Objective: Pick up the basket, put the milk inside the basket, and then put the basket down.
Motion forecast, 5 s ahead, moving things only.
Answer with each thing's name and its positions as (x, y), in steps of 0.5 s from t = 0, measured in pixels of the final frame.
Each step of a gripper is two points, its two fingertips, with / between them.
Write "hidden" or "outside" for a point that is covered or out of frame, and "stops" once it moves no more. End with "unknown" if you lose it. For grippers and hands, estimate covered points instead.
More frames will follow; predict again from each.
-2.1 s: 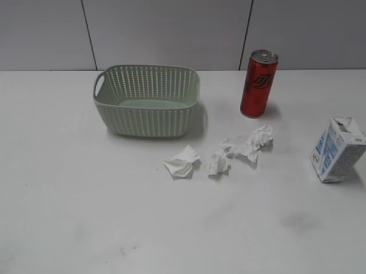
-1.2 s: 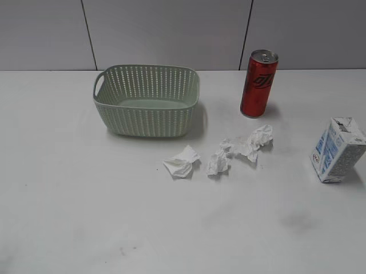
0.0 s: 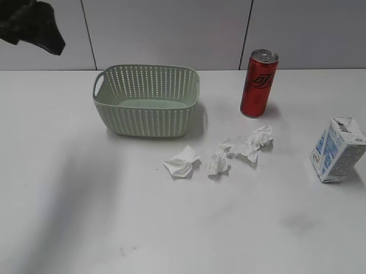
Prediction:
green plastic basket: (147, 101) (147, 101) (147, 101) (147, 105) (139, 99) (132, 78) (128, 60) (121, 82) (119, 94) (127, 93) (134, 93)
robot's left gripper: (21, 43)/(58, 53) (75, 72)/(105, 77) (91, 99)/(115, 101) (107, 101)/(109, 101) (95, 95)/(95, 95) (81, 74)/(81, 74) (78, 54)/(78, 54) (63, 82)/(63, 82) (68, 90)/(68, 90) (80, 88)/(80, 88) (82, 86)/(82, 86)

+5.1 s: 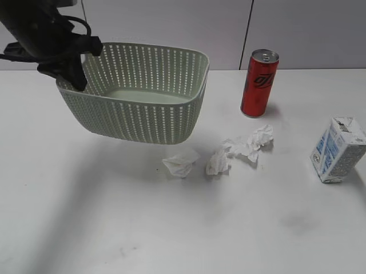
green plastic basket: (136, 92) (137, 92) (137, 92) (136, 93) (136, 93) (137, 90) (137, 90) (136, 91) (137, 96) (140, 103) (142, 110)
blue and white milk carton: (338, 150) (338, 150) (338, 150) (338, 150) (340, 149) (339, 119) (279, 49) (201, 34) (168, 63) (166, 77) (163, 91)
robot's left gripper: (83, 88)/(83, 88) (84, 89)/(84, 89) (84, 89)/(84, 89) (84, 89)/(84, 89) (84, 89)/(84, 89) (85, 87)/(85, 87) (85, 87)/(85, 87) (85, 87)/(85, 87) (81, 89)/(81, 89) (81, 96)/(81, 96) (88, 90)/(88, 90)
robot's right gripper: outside (347, 113)/outside (333, 121)/outside (321, 138)/(354, 140) (323, 145)/(341, 147) (320, 114)/(338, 117) (256, 42)/(274, 43) (172, 5)/(192, 6) (136, 83)/(155, 80) (125, 60)/(157, 56) (192, 8)/(227, 6)

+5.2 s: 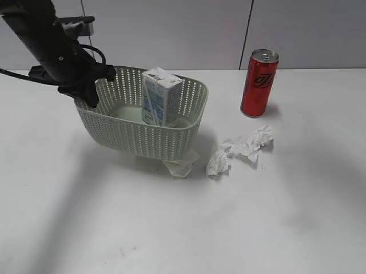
green plastic basket: (144, 113) (146, 115) (148, 118) (150, 120) stops
blue and white milk carton: (162, 98) (164, 101) (166, 104) (167, 107) stops
robot's left gripper: (95, 104)/(95, 104) (105, 112)/(105, 112) (104, 112)/(114, 111) (83, 106)/(113, 106) (18, 65)/(57, 71) outside outside outside outside outside outside
robot's right gripper: outside (351, 70)/outside outside outside outside outside outside outside outside outside outside

